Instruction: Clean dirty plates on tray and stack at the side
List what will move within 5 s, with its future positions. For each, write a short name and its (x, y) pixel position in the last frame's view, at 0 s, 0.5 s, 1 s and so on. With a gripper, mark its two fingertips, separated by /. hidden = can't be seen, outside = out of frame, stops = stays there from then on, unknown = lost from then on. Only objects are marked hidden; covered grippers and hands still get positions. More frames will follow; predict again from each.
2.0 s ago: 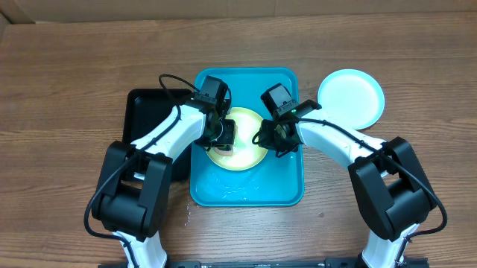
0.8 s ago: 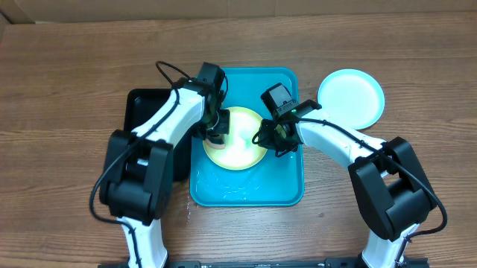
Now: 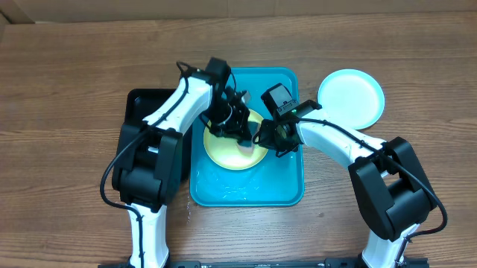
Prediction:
green and pink sponge: (248, 138) (224, 129) (221, 144) (228, 129) (226, 134) (240, 141) (244, 144) (244, 146) (245, 147) (188, 133) (165, 141)
robot's left gripper: (248, 137)/(249, 137) (226, 126)/(226, 126) (223, 142)/(223, 142) (234, 122)/(234, 122) (228, 132)/(228, 132) (238, 137)/(239, 137) (238, 140)/(238, 140) (223, 139)/(223, 139) (245, 147)/(246, 147) (190, 124)/(190, 124) (164, 139)/(164, 139)

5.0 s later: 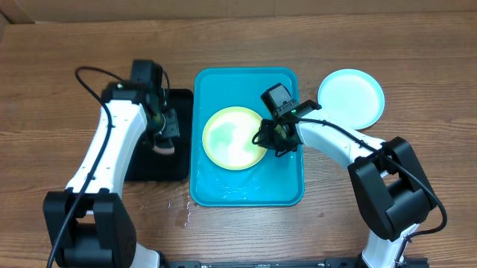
yellow plate: (235, 138) (236, 138) (235, 132) (235, 132) (235, 130) (238, 116) (203, 97) (180, 98) (157, 100) (135, 92) (133, 65)
green and pink sponge: (165, 141) (170, 161) stops
robot's left gripper: (164, 139)/(164, 139) (161, 156)/(172, 153) (151, 134)/(166, 130) (103, 129)/(136, 104) (100, 135)/(134, 109) stops
robot's right gripper: (268, 144)/(268, 144) (262, 138)/(272, 140) (267, 138)/(268, 139) (268, 135)/(268, 135) (268, 135)/(268, 135) (272, 121)/(272, 121) (239, 102)/(239, 102) (208, 115)/(208, 115) (195, 118)/(195, 118) (178, 84)/(179, 84) (176, 60)/(176, 60)

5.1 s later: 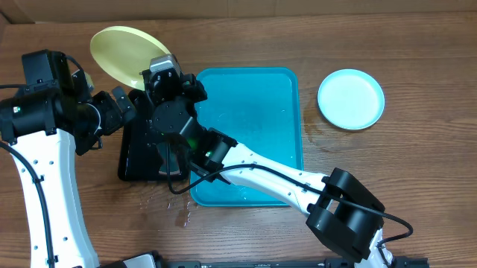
yellow plate: (133, 60) (132, 63) (135, 68) (137, 70) (145, 80) (151, 93) (199, 95) (276, 90) (353, 84) (350, 100) (351, 100)
robot's right gripper: (177, 60)/(177, 60) (175, 63)/(175, 63) (176, 66)/(176, 66) (176, 66)/(176, 66) (180, 73)/(181, 73) (191, 93)/(191, 93) (234, 80)/(234, 80) (331, 81)/(331, 81) (381, 104)/(381, 104) (373, 115)/(384, 125) (367, 127)/(378, 137)

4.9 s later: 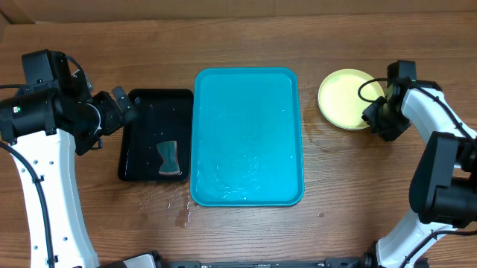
yellow plate: (351, 99) (353, 105) (351, 107) (348, 110) stops
robot's right gripper: (369, 125)/(380, 135) (353, 134)/(365, 144) (336, 137)/(354, 147) (320, 114)/(346, 120) (298, 115)/(328, 112) (298, 114)/(327, 111) (298, 114)/(327, 111) (295, 111)/(325, 105) (305, 102)/(339, 91) (330, 108)/(372, 88) (360, 142)/(413, 113)

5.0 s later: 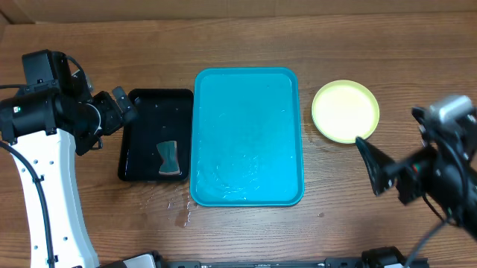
robot's right gripper: (360, 142)/(413, 113) (377, 209)/(434, 177) (367, 206)/(421, 179) (374, 180)/(438, 152) (385, 180)/(445, 155) (357, 153)/(403, 137) (349, 149)/(389, 138) (336, 154)/(372, 147) (332, 158)/(372, 147) stops

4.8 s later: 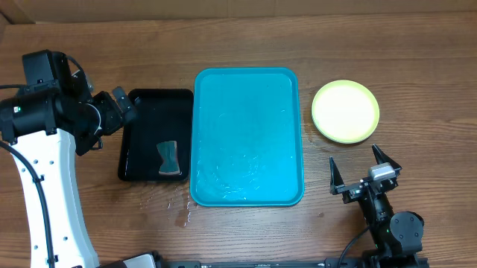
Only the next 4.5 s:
robot's left gripper: (100, 136)/(134, 110) (100, 136)/(134, 110) (100, 136)/(134, 110) (100, 136)/(134, 110) (100, 136)/(134, 110) (112, 132)/(148, 110) (116, 131)/(156, 113) (99, 144)/(144, 125) (100, 171)/(145, 155) (110, 182)/(152, 170)

